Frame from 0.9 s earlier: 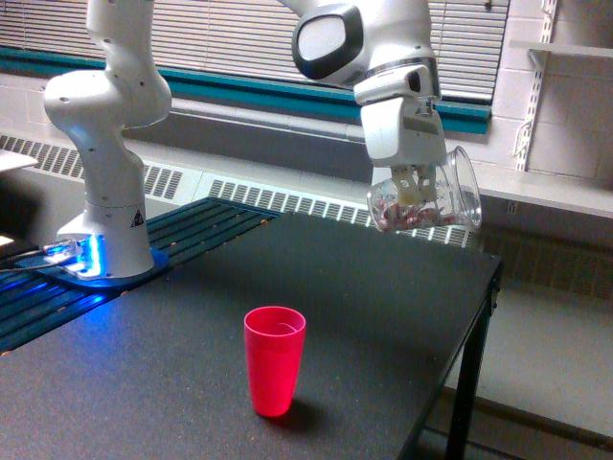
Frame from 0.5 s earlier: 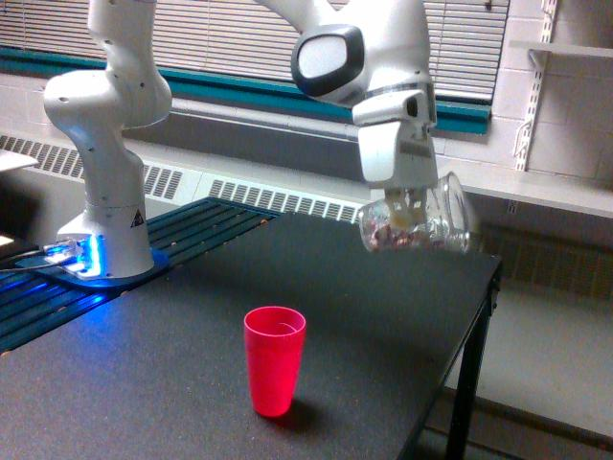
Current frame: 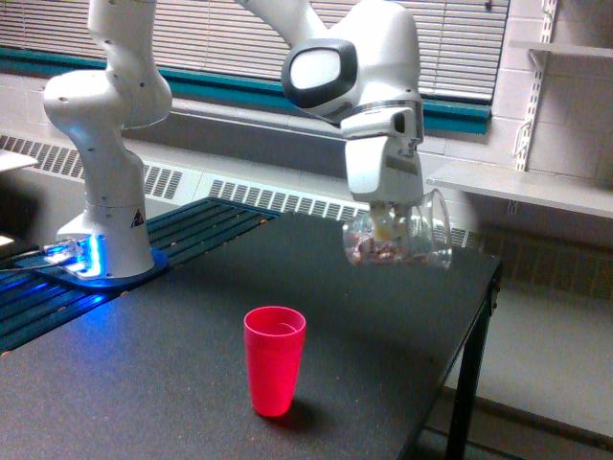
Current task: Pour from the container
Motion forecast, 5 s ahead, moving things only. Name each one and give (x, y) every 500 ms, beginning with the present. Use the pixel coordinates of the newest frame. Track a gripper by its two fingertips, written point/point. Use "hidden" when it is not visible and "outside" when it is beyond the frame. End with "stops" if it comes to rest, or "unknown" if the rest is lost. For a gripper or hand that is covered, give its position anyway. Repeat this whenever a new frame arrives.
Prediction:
clear plastic cup: (399, 234) (371, 241) (344, 247) (319, 250) (297, 253) (274, 255) (260, 260) (243, 262) (226, 263) (221, 262) (220, 260)
red and white candies: (381, 251) (352, 256) (326, 262) (304, 265) (280, 265) (256, 265) (243, 268) (229, 269) (214, 270) (210, 269) (210, 266)
gripper: (395, 241)/(397, 241) (366, 248)/(369, 248) (339, 252)/(342, 253) (315, 256)/(318, 256) (294, 256)/(297, 256) (269, 259)/(273, 259) (255, 263)/(259, 263) (239, 266)/(243, 267) (219, 265)/(223, 265) (216, 262)/(220, 263) (215, 260)/(220, 261)

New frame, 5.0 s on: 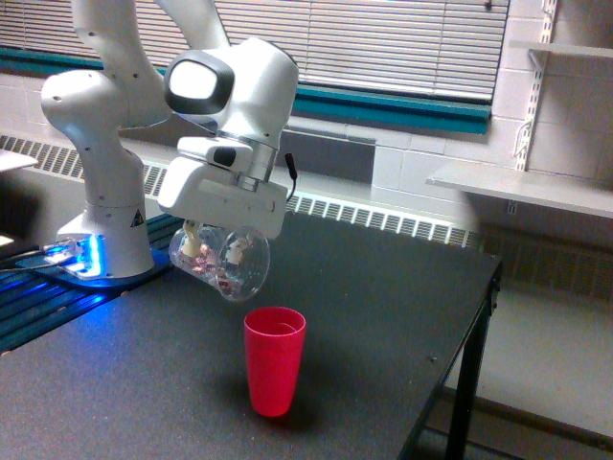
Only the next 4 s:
clear plastic cup: (220, 260) (223, 263) (224, 264) (222, 264) (221, 264) (224, 265) (226, 265) (228, 271) (234, 271)
red and white candies: (210, 266) (212, 268) (213, 270) (213, 271) (214, 272) (217, 274) (219, 276) (227, 284) (253, 300)
gripper: (215, 260)/(220, 261) (218, 262)/(222, 263) (223, 263)/(227, 264) (216, 263)/(219, 264) (218, 262)/(222, 262) (217, 263)/(221, 263) (221, 265)/(224, 265) (223, 270)/(226, 270) (230, 271)/(233, 272)

